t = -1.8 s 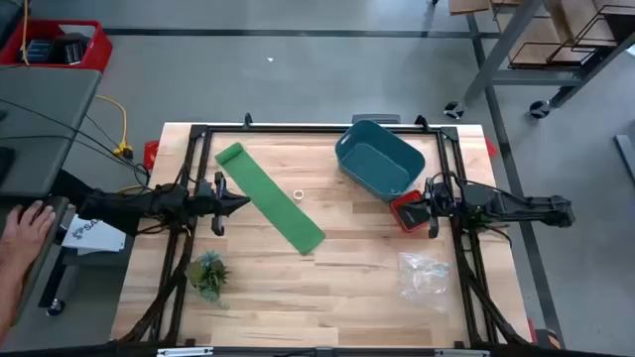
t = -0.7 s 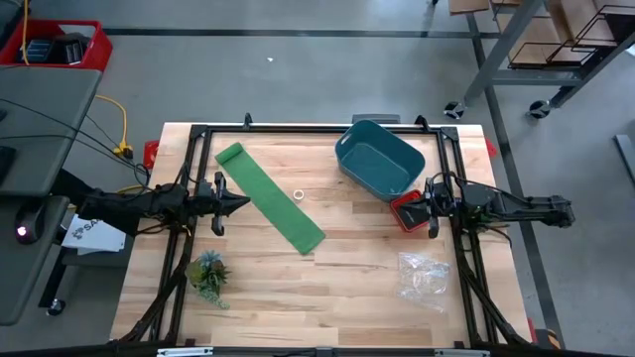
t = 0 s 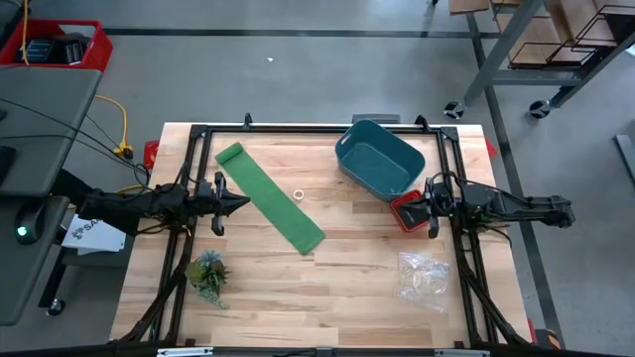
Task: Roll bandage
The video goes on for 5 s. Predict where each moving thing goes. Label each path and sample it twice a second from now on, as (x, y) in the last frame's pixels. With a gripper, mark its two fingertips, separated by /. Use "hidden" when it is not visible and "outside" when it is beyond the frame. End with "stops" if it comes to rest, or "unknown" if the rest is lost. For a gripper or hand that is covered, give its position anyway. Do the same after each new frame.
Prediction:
robot's left gripper: (250, 200)/(250, 200) (250, 200)/(250, 200) (250, 200)/(250, 200) (250, 199)/(250, 199) (232, 163)/(232, 163) (256, 142)/(256, 142) (242, 134)/(242, 134) (224, 141)/(224, 141) (221, 143)/(221, 143) (228, 146)/(228, 146) (230, 152)/(230, 152)

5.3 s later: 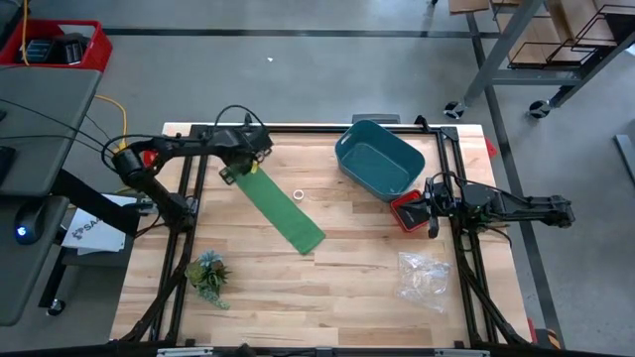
green bandage: (279, 208) (281, 210) (283, 213) (287, 217) stops
robot's left gripper: (251, 166)/(251, 166) (237, 160)/(237, 160) (249, 173)/(249, 173) (269, 184)/(269, 184) (260, 183)/(260, 183) (270, 192)/(270, 192) (259, 179)/(259, 179) (258, 175)/(258, 175) (275, 174)/(275, 174) (280, 162)/(280, 162) (258, 174)/(258, 174)
robot's right gripper: (399, 206)/(399, 206) (399, 206)/(399, 206) (399, 206)/(399, 206) (399, 206)/(399, 206) (399, 206)/(399, 206) (399, 206)/(399, 206) (399, 206)/(399, 206) (399, 206)/(399, 206) (399, 200)/(399, 200) (379, 198)/(379, 198) (320, 224)/(320, 224)

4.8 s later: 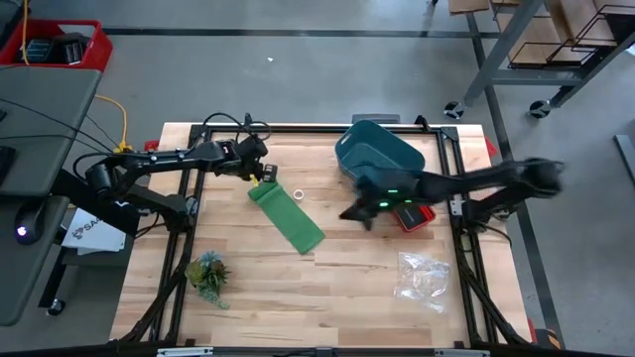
green bandage: (287, 215) (288, 217) (288, 218) (289, 219) (290, 220) (293, 224) (295, 225) (295, 226) (299, 228) (304, 232) (306, 233)
robot's left gripper: (260, 174)/(260, 174) (258, 174)/(258, 174) (258, 180)/(258, 180) (259, 179)/(259, 179) (258, 181)/(258, 181) (270, 198)/(270, 198) (269, 188)/(269, 188) (269, 191)/(269, 191) (272, 201)/(272, 201) (297, 198)/(297, 198) (279, 186)/(279, 186)
robot's right gripper: (338, 218)/(338, 218) (299, 235)/(299, 235) (311, 244)/(311, 244) (313, 250)/(313, 250) (314, 250)/(314, 250) (314, 251)/(314, 251) (315, 250)/(315, 250) (315, 244)/(315, 244) (329, 231)/(329, 231) (347, 216)/(347, 216) (312, 249)/(312, 249)

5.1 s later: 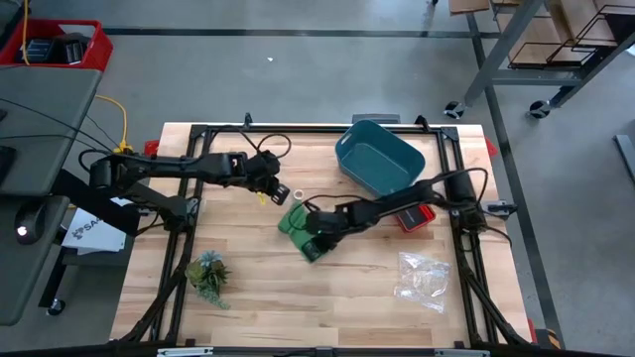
green bandage: (306, 233) (306, 234) (308, 237) (312, 241) (316, 245) (316, 246) (316, 247) (317, 247) (318, 248) (319, 249) (323, 253)
robot's left gripper: (278, 185)/(278, 185) (278, 195)/(278, 195) (283, 210)/(283, 210) (292, 218)/(292, 218) (310, 222)/(310, 222) (304, 225)/(304, 225) (300, 229)/(300, 229) (300, 229)/(300, 229) (300, 229)/(300, 229) (302, 238)/(302, 238) (317, 256)/(317, 256)
robot's right gripper: (314, 252)/(314, 252) (324, 262)/(324, 262) (327, 262)/(327, 262) (328, 262)/(328, 262) (329, 262)/(329, 262) (334, 261)/(334, 261) stops

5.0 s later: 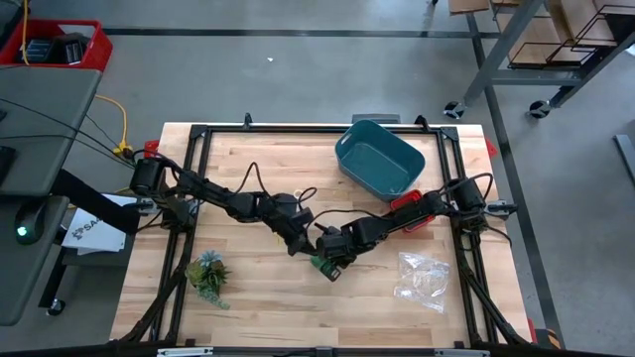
clear plastic bag: (424, 281) (424, 281) (424, 281) (424, 281) (424, 281) (424, 281) (424, 281) (421, 279) (407, 269) (393, 260) (378, 249)
robot's left gripper: (317, 256)/(317, 256) (319, 244)/(319, 244) (311, 238)/(311, 238) (318, 243)/(318, 243) (327, 257)/(327, 257) (360, 252)/(360, 252) (331, 182)/(331, 182) (328, 179)/(329, 182) (324, 189)/(326, 193) (324, 177)/(327, 181) (305, 151)/(307, 157)
robot's right gripper: (337, 261)/(337, 261) (339, 265)/(339, 265) (353, 267)/(353, 267) (362, 254)/(362, 254) (374, 242)/(374, 242) (384, 248)/(384, 248) (413, 269)/(414, 269) (416, 264)/(426, 257) (410, 262)/(418, 251) (415, 261)/(416, 261) (366, 234)/(366, 234)

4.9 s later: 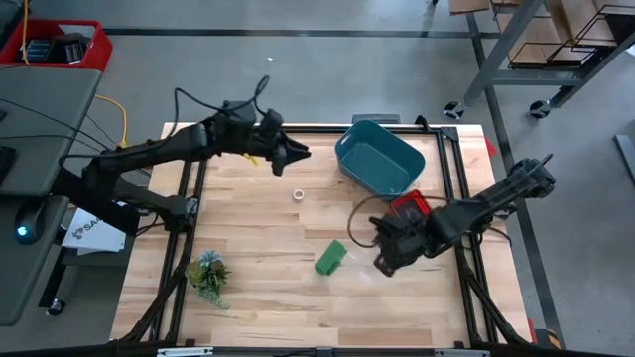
clear plastic bag: (382, 252) (363, 236) (343, 220) (336, 223) (328, 225) (322, 230) (318, 244) (315, 251) (309, 245) (303, 245) (297, 245)
robot's left gripper: (307, 150)/(310, 155) (314, 175)/(314, 178) (314, 197)/(318, 199) (314, 191)/(320, 194) (315, 191)/(321, 195) (317, 191)/(320, 197) (317, 182)/(314, 195) (320, 195)/(314, 209) (309, 205)/(302, 221) (303, 214)/(292, 229) (300, 217)/(290, 231)
robot's right gripper: (382, 244)/(382, 244) (335, 225)/(335, 225) (329, 217)/(329, 217) (330, 214)/(330, 214) (327, 210)/(327, 210) (318, 214)/(318, 214) (316, 228)/(316, 228) (323, 229)/(323, 229) (309, 222)/(309, 222) (305, 219)/(305, 219) (299, 217)/(299, 217)

